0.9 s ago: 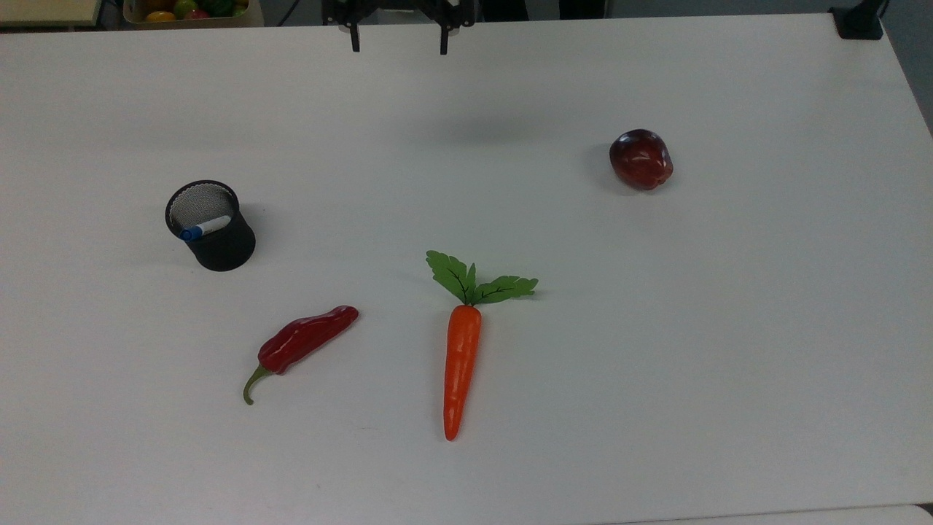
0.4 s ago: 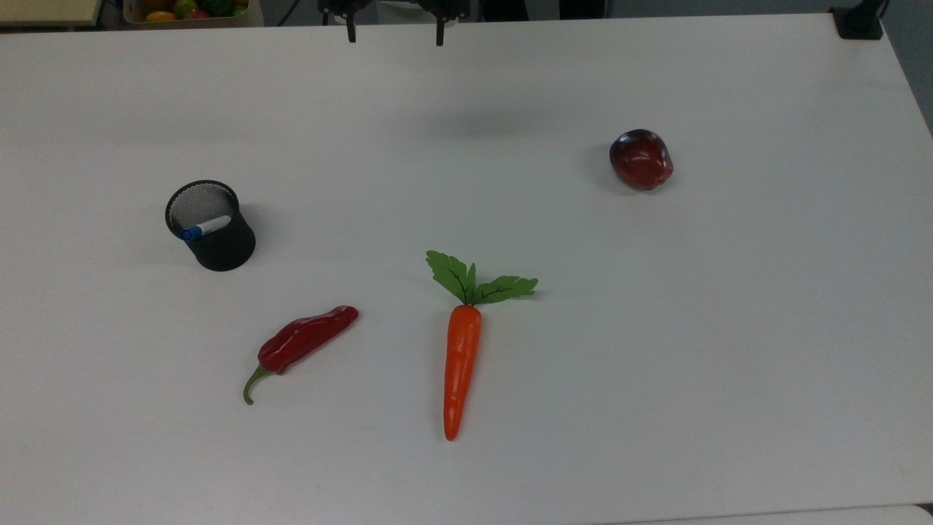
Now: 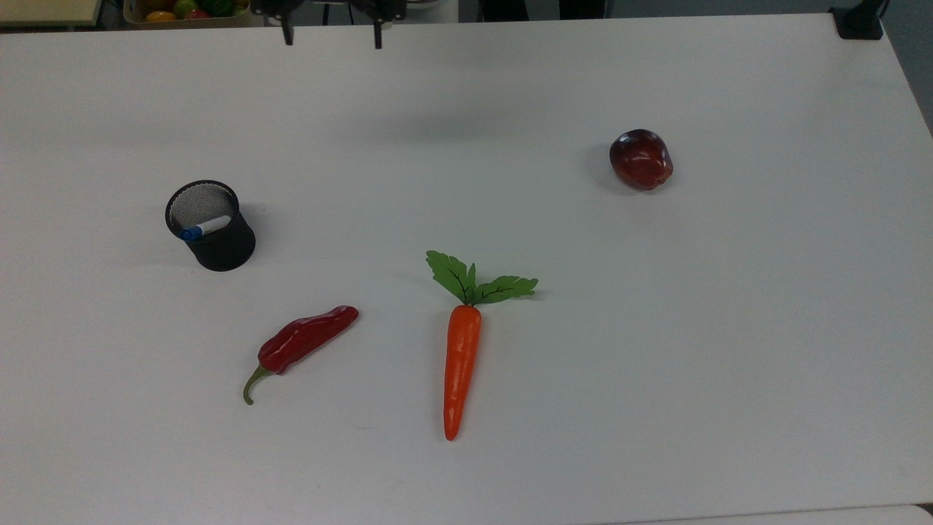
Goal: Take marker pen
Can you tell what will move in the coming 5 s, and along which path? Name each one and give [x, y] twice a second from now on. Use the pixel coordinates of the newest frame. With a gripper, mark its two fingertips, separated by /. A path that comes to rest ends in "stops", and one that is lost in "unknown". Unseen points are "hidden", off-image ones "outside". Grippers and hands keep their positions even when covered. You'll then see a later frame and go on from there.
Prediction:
white marker with blue cap: [214, 225] [214, 225] [214, 225] [215, 225] [215, 226] [195, 217] [173, 183] [262, 142] [403, 104] [438, 126] [444, 170]
gripper: [296, 40]/[376, 43] [180, 102]/[260, 113] [153, 182]/[215, 194] [175, 231]/[207, 237] [187, 238]/[200, 241] [170, 232]/[184, 234] [116, 176]/[132, 180] [240, 163]/[256, 166] [402, 142]/[416, 142] [437, 162]/[450, 162] [433, 203]/[450, 203]

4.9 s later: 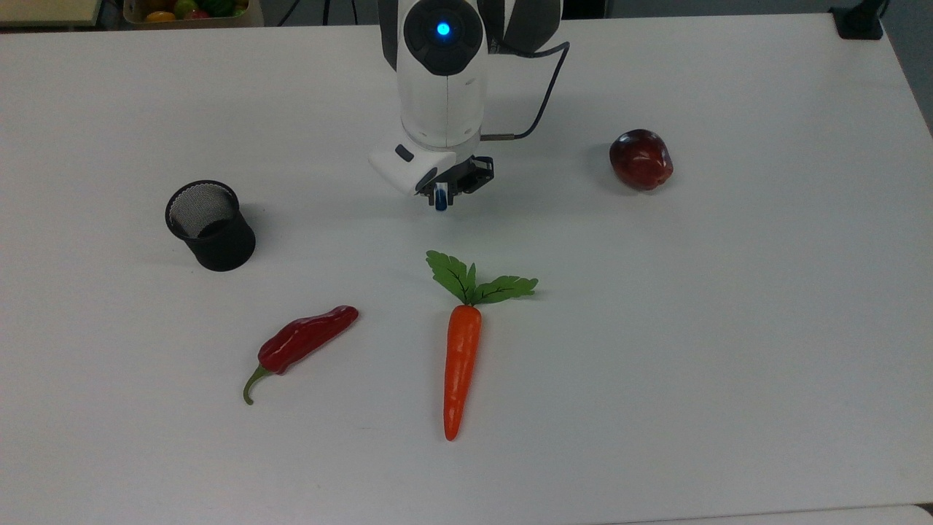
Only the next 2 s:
white marker with blue cap: [443, 168] [446, 180] [452, 187] stops
gripper: [435, 202]/[450, 201] [411, 201]/[465, 200] [368, 121]/[442, 124] [303, 24]/[383, 30] [298, 15]/[379, 20]

